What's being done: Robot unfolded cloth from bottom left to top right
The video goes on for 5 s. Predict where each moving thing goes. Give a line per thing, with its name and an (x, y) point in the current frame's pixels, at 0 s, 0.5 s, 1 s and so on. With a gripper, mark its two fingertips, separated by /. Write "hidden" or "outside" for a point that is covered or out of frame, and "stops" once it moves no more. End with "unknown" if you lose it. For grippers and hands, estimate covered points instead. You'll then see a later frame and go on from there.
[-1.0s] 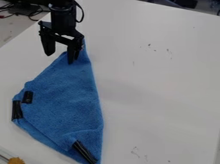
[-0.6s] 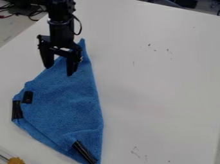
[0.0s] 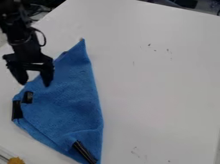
blue cloth with black tape: (65, 108) (65, 108) (65, 108) (65, 108) (65, 108) (66, 108) (66, 108) (67, 108) (69, 104) (80, 101) (89, 105)
black robot gripper: (23, 85)/(47, 87) (12, 94)/(35, 95) (7, 96)/(30, 97) (15, 93)/(36, 96) (21, 96)/(37, 98) (28, 97)/(32, 97) (36, 90)/(40, 90) (57, 79)/(60, 79) (97, 66)/(100, 67) (129, 66)/(133, 67) (144, 69)/(148, 70)

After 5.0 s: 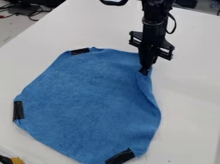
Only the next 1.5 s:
black robot gripper: (144, 69)/(148, 70) (138, 64)/(154, 70) (129, 64)/(149, 73) (108, 64)/(131, 72)

